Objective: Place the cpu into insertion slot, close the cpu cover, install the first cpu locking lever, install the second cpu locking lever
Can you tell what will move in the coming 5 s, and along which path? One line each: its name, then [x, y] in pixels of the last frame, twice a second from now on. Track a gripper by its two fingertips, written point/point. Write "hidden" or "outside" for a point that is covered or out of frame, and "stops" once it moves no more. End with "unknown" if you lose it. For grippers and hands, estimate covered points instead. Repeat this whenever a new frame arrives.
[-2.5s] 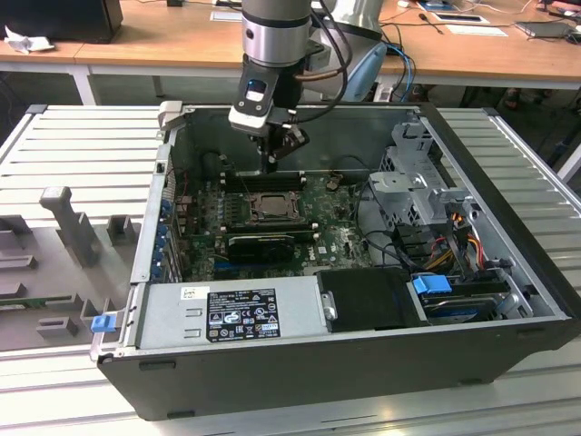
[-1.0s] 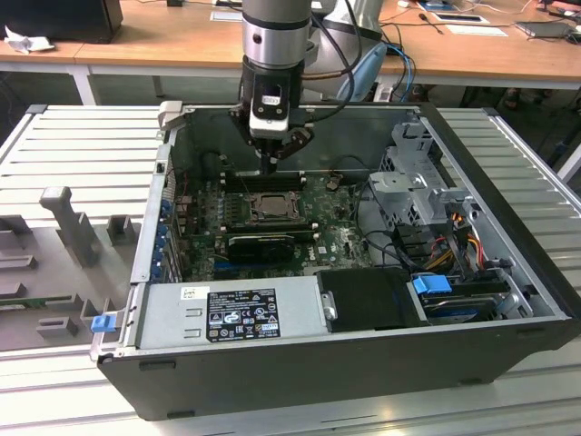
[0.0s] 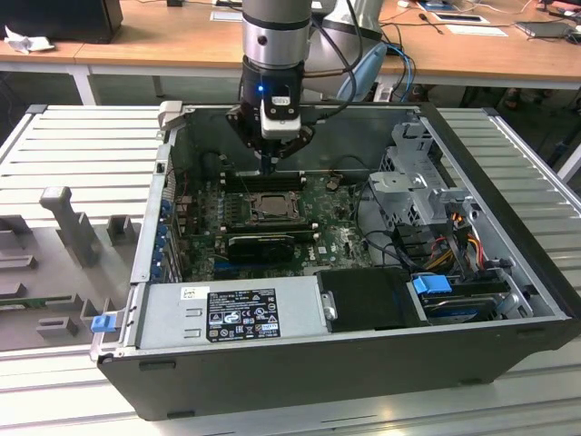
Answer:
gripper: [268, 174]/[267, 174] [267, 174]/[267, 174] [267, 174]/[267, 174] [267, 175]/[267, 175] [267, 176]/[267, 176] [267, 176]/[266, 176] [266, 176]/[266, 176] [264, 176]/[264, 176] [263, 179]/[262, 179] [259, 181]/[258, 181] [257, 182]/[257, 182]

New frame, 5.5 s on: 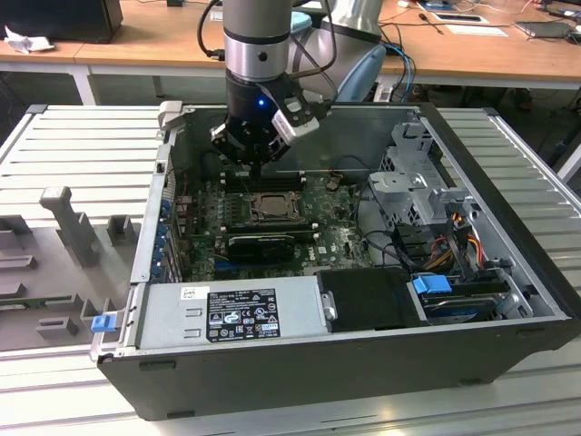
metal CPU locking lever: [241, 181] [241, 181] [241, 181] [241, 181] [241, 181] [241, 181] [242, 181] [245, 180] [250, 180] [256, 182] [263, 184]
gripper: [254, 183]/[254, 183] [247, 183]/[246, 183] [241, 185]/[241, 185] [229, 186]/[229, 186] [228, 184]/[228, 184] [227, 178]/[227, 178] [228, 176]/[228, 176] [238, 175]/[237, 175] [243, 175]/[243, 175] [247, 175]/[246, 175] [254, 175]/[253, 175]

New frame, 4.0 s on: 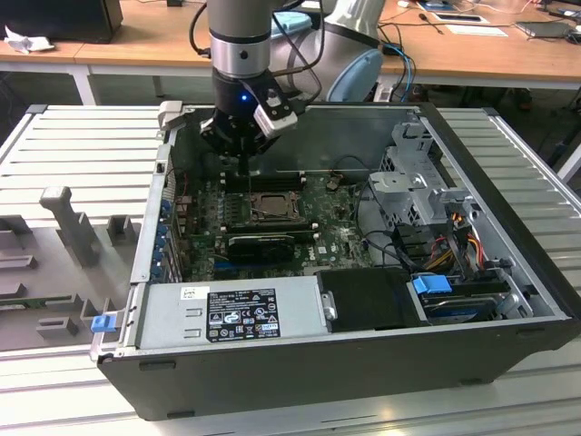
metal CPU locking lever: [250, 180] [256, 182] [263, 184] [269, 185] [269, 185] [269, 185] [269, 186] stops
gripper: [243, 175]/[243, 175] [247, 175]/[246, 175] [254, 175]/[253, 175] [266, 175]/[266, 175] [269, 175]/[269, 175] [269, 178]/[269, 178] [270, 180]/[270, 180] [272, 181]/[272, 181] [274, 182]/[274, 182] [277, 183]/[276, 183] [279, 185]/[278, 185]

